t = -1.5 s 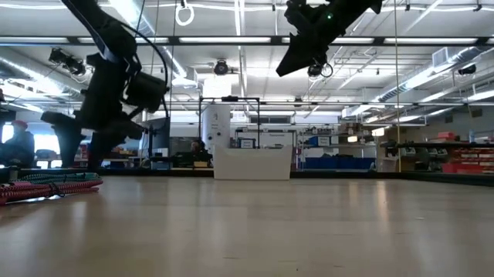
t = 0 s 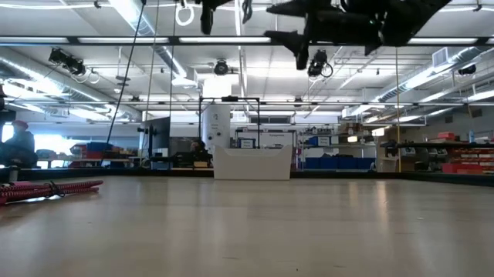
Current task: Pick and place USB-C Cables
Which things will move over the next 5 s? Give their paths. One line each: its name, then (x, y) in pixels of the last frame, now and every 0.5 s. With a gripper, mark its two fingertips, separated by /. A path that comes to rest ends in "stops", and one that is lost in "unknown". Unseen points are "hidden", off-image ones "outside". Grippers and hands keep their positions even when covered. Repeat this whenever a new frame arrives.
teal braided cable: (247, 6) (249, 4) (253, 12) (249, 87) (249, 146) hidden hidden hidden hidden hidden hidden
red braided cable: (48, 192) (48, 192) (48, 192) (48, 192) (48, 192) (48, 192) (48, 192) (48, 192) (48, 192) (131, 129) (215, 66)
robot's left gripper: outside outside outside (173, 43)/(182, 27) (162, 40)/(170, 28) (162, 36)/(170, 24) (121, 62)/(136, 54) (76, 115)/(122, 113) (59, 183)/(107, 193) (53, 217)/(84, 217) (218, 123)/(219, 123)
robot's right gripper: (266, 13)/(264, 33) outside/(247, 7) (241, 3)/(241, 4) (249, 94)/(249, 95) (257, 157)/(257, 157) (254, 131)/(255, 131) (297, 79)/(297, 80) (320, 72)/(320, 74) (330, 62)/(330, 64) (336, 59)/(337, 60) (321, 54)/(321, 57)

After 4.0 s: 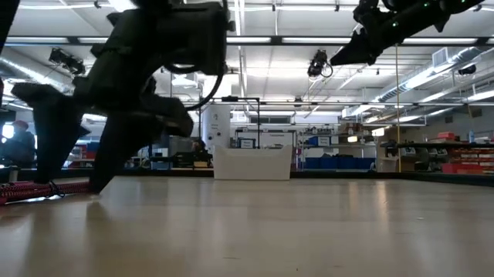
red braided cable: (48, 192) (131, 129) (215, 66) (266, 12) (265, 5) (263, 15) (245, 93) (252, 143) hidden hidden hidden
robot's left gripper: (59, 183)/(107, 193) (53, 217)/(84, 217) (218, 123)/(219, 123) (267, 4)/(268, 2) outside (236, 23)/(243, 15) (151, 40)/(166, 35) (152, 38)/(164, 33) (151, 35)/(162, 31) (84, 45)/(92, 38) outside
robot's right gripper: (330, 62)/(330, 64) (336, 59)/(337, 60) (321, 54)/(321, 57) (285, 3)/(281, 17) outside outside (236, 93)/(236, 93) (247, 148)/(248, 148) (249, 101)/(252, 103) (287, 89)/(288, 92) (292, 88)/(294, 91)

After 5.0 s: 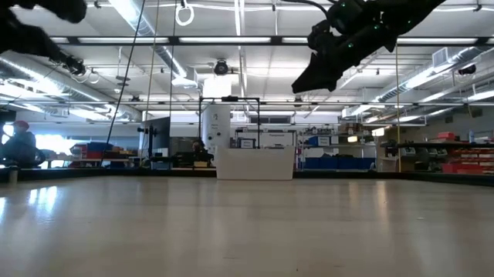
green braided cable: hidden hidden hidden hidden (83, 77) (234, 35) (259, 30) (258, 72) (257, 114) (261, 138) (278, 92)
robot's left gripper: outside outside outside outside (137, 71)/(137, 70) (233, 13)/(234, 12) (256, 7)/(256, 6) (252, 13)/(253, 10) (174, 54)/(183, 46) (161, 50)/(169, 43) (161, 37)/(168, 29)
robot's right gripper: (292, 88)/(294, 91) (292, 87)/(293, 90) (291, 86)/(293, 89) (287, 75)/(289, 79) (292, 66)/(292, 70) (287, 36)/(283, 49) (259, 22)/(258, 43) (247, 21)/(246, 24) (247, 95)/(247, 95) (261, 159)/(261, 158) (259, 110)/(262, 112)

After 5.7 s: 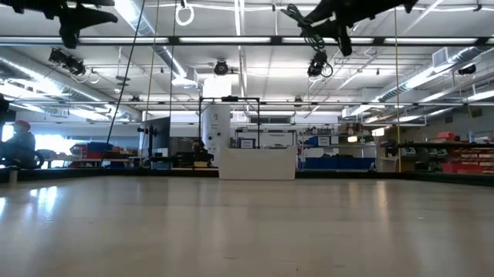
green braided cable: (303, 27) (319, 37) (334, 47) (340, 61) (309, 87) (279, 113) (263, 132) (268, 139) (273, 146) stops
robot's left gripper: (116, 17)/(115, 4) (138, 42)/(135, 34) (139, 53)/(137, 50) stops
robot's right gripper: (296, 27)/(298, 33) (316, 21)/(317, 29) (355, 12)/(353, 19) (326, 65)/(326, 65) (256, 121)/(256, 121) (258, 139)/(260, 135) (268, 138)/(270, 137) (256, 130)/(260, 127) (279, 61)/(282, 68) outside (353, 18)/(351, 28)

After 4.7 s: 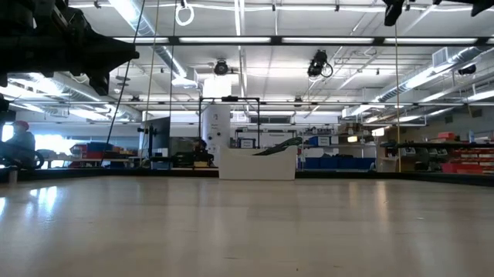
robot's left gripper: (139, 54)/(137, 50) (139, 54)/(137, 50) (139, 54)/(137, 50) (139, 54)/(137, 50) (139, 54)/(137, 50) (136, 63)/(135, 59) (129, 57)/(127, 54) (129, 56)/(127, 53) (129, 56)/(127, 52) (105, 37)/(100, 32) (105, 37)/(100, 32)
robot's right gripper: outside (366, 39)/(363, 47) (384, 71)/(378, 79) (388, 70)/(381, 77) stops

